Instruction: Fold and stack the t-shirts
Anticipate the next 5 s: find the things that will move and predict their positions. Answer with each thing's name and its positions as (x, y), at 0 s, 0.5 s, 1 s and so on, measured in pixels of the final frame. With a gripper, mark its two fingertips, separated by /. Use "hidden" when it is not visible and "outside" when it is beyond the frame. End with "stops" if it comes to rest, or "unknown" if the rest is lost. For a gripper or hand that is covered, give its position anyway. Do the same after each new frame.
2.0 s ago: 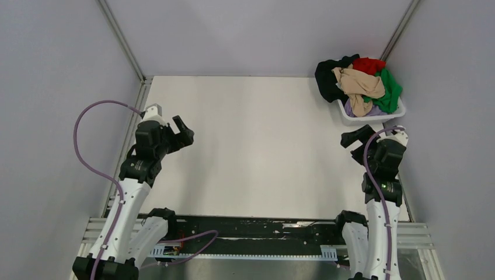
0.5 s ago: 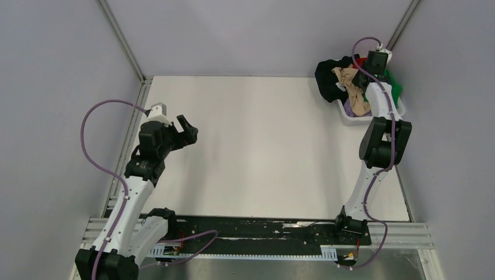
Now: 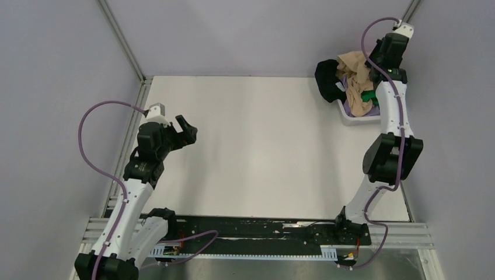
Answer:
tan t-shirt: (358, 80) (368, 59) (321, 89) (250, 121) (252, 146) (259, 152) (259, 152) (258, 152) (256, 138) (254, 125) (259, 144)
robot's left gripper: (176, 134)/(196, 129) (177, 135)/(197, 129) (180, 136)/(199, 130) (171, 139)/(190, 130) (184, 147)/(202, 138) (209, 138)/(227, 135) (220, 134)/(236, 135) (228, 135)/(228, 135) (221, 117)/(221, 117) (187, 90)/(187, 90) (142, 95)/(142, 95)
robot's right gripper: (376, 58)/(376, 59) (397, 8)/(398, 9) (342, 9)/(343, 8) (274, 54)/(275, 54) (316, 137)/(336, 147) (303, 135)/(324, 141) (295, 127)/(314, 132) (297, 129)/(300, 130) (304, 108)/(304, 108) (330, 89)/(331, 88) (369, 101)/(370, 99)

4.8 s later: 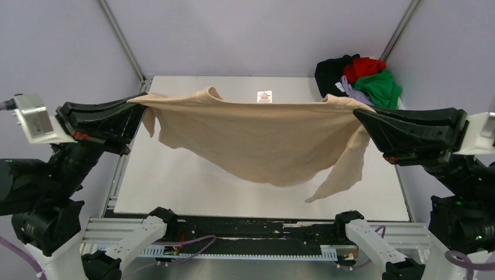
tan t-shirt: (259, 139) (259, 155) (252, 160) (248, 162) (247, 161) (247, 161) (247, 161) (248, 160) stops
robot's left gripper: (151, 91)/(151, 91) (159, 67)/(159, 67) (186, 96)/(205, 93) (190, 97)/(209, 92) (209, 145)/(227, 141) (209, 155)/(226, 150) (207, 156)/(224, 151) (206, 156)/(224, 151) (203, 155)/(222, 151) (203, 156)/(222, 152) (207, 144)/(225, 141)
robot's right gripper: (358, 102)/(358, 101) (346, 50)/(347, 49) (289, 77)/(303, 76) (285, 93)/(305, 92) (271, 134)/(284, 133) (275, 135)/(284, 135) (280, 133)/(283, 133) (287, 132)/(287, 132) (304, 125)/(305, 125) (323, 109)/(323, 109) (304, 109)/(326, 108)

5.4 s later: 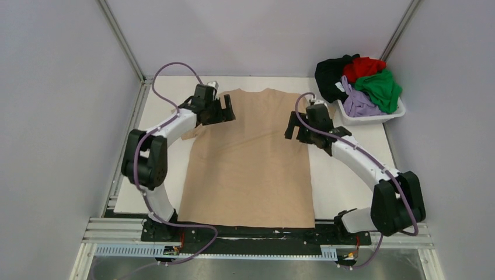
tan t-shirt: (249, 157) (251, 156) (258, 152) (262, 150) (262, 150) (260, 150) (252, 150) (245, 151) (249, 148) (251, 147) (250, 144)
robot's left gripper: (217, 121)/(235, 118) (218, 122)/(235, 117) (226, 170)/(243, 164) (247, 160)/(266, 162) (230, 134)/(249, 132) (228, 137)/(246, 134) (196, 143)/(214, 135) (195, 143)/(213, 135) (204, 118)/(220, 111) (204, 113)/(219, 103) (198, 104)/(211, 92)
robot's right gripper: (286, 133)/(307, 138) (281, 150)/(300, 158) (266, 99)/(282, 106) (265, 104)/(283, 107) (286, 146)/(306, 153) (287, 152)/(306, 160) (290, 141)/(309, 149) (296, 132)/(315, 140) (307, 126)/(326, 135) stops

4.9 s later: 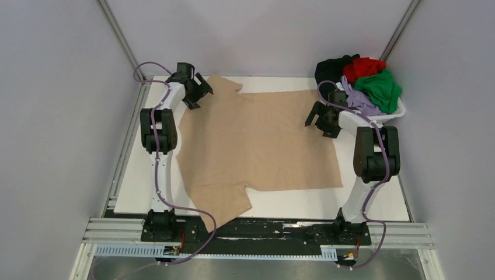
robot's left gripper: (199, 106)/(212, 94) (199, 99)/(211, 87) (193, 108)/(212, 99) (201, 184)/(221, 182) (201, 213)/(220, 214) (200, 217)/(214, 216) (207, 217)/(211, 217) (208, 215)/(209, 215) (208, 214)/(208, 214) (208, 213)/(208, 213) (205, 216)/(205, 216)
robot's right gripper: (306, 125)/(324, 135) (305, 121)/(322, 131) (314, 128)/(332, 140) (321, 142)/(339, 155) (323, 143)/(341, 157) (323, 145)/(341, 159) (325, 146)/(343, 160) (323, 165)/(336, 182) (327, 178)/(334, 187) (330, 175)/(331, 176) (331, 179)/(331, 180)

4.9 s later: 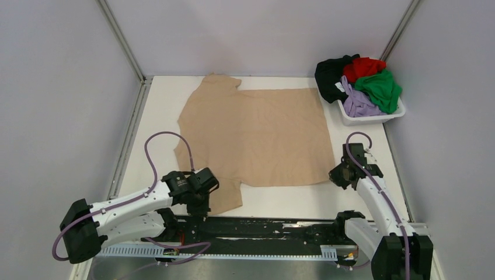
tan t-shirt: (247, 141) (247, 145) (250, 140) (250, 133) (249, 128) stops
robot's left gripper: (206, 215)/(206, 215) (207, 219)/(207, 219) (221, 195)/(221, 195) (215, 160)/(215, 160) (206, 139)/(206, 139) (204, 128)/(204, 128) (204, 120)/(207, 120) (193, 108)/(211, 102) (200, 114)/(217, 110) (204, 119)/(211, 118) (203, 123)/(205, 123)
robot's right gripper: (331, 178)/(332, 179) (327, 186)/(327, 186) (325, 176)/(326, 176) (327, 159)/(328, 160) (330, 149)/(330, 149) (330, 141)/(330, 141) (328, 135)/(329, 136) (325, 120)/(344, 133) (294, 128)/(313, 135) (244, 109)/(256, 110) (227, 115)/(238, 115)

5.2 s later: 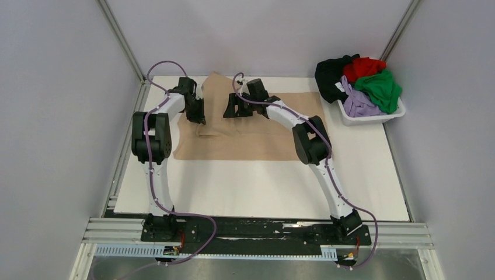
tan t-shirt: (250, 125) (250, 125) (250, 125) (250, 125) (250, 125) (250, 125) (250, 127) (251, 131) (254, 139) (256, 154) (259, 169)
robot's left gripper: (204, 123)/(205, 123) (204, 123)/(206, 123) (204, 123)/(206, 123) (205, 121)/(207, 121) (205, 114)/(209, 113) (198, 107)/(214, 106) (208, 123)/(225, 119) (215, 136)/(232, 131) (218, 155)/(236, 151) (219, 180)/(238, 178) (215, 188)/(234, 185)
robot's right gripper: (226, 116)/(237, 115) (224, 119)/(232, 118) (228, 121)/(229, 120) (230, 115)/(231, 115) (234, 112)/(235, 112) (232, 110)/(250, 108) (266, 127)/(287, 130) (282, 142)/(302, 147) (289, 157)/(310, 164) (294, 189)/(316, 198) (296, 197)/(319, 207)

